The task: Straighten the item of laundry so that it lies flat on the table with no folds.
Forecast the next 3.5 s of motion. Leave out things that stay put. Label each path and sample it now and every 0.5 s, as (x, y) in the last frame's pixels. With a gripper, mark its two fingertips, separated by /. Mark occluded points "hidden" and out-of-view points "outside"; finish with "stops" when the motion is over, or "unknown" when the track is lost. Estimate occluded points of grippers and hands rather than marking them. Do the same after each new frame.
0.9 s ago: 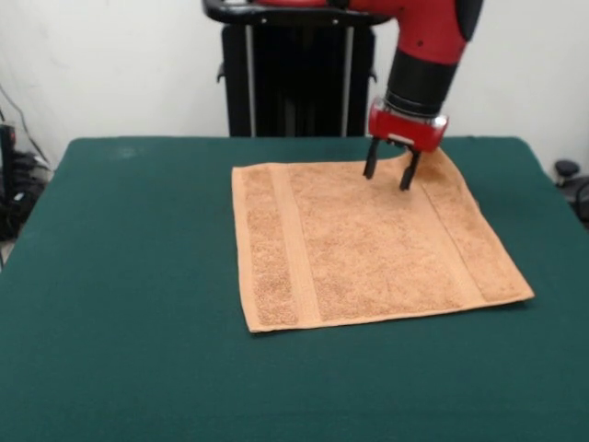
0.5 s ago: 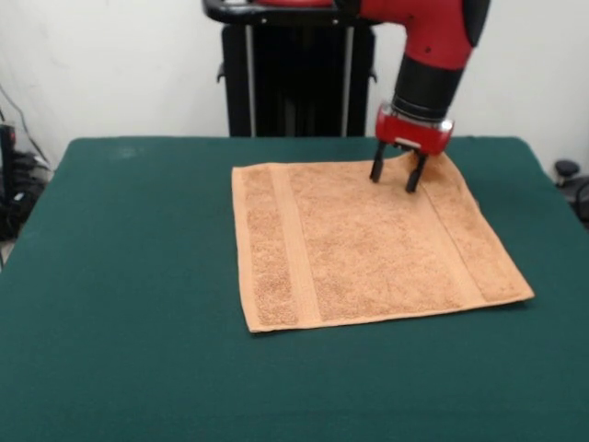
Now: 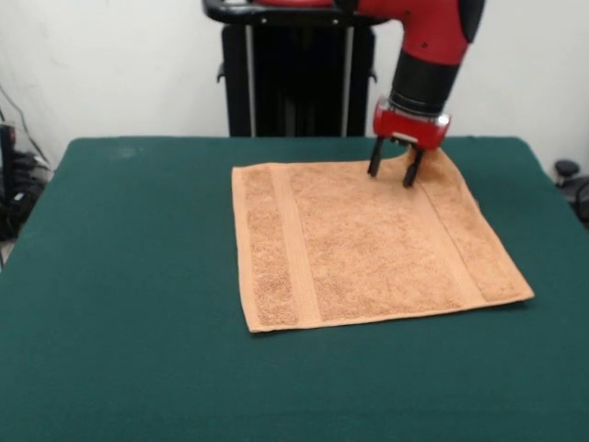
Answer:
gripper: (404, 184)/(378, 176) (421, 161)/(394, 154) (458, 144)/(429, 138) (438, 157)/(410, 149) (424, 164)/(398, 156) (415, 172)/(390, 164) (416, 173)/(391, 164) (416, 168)/(390, 159)

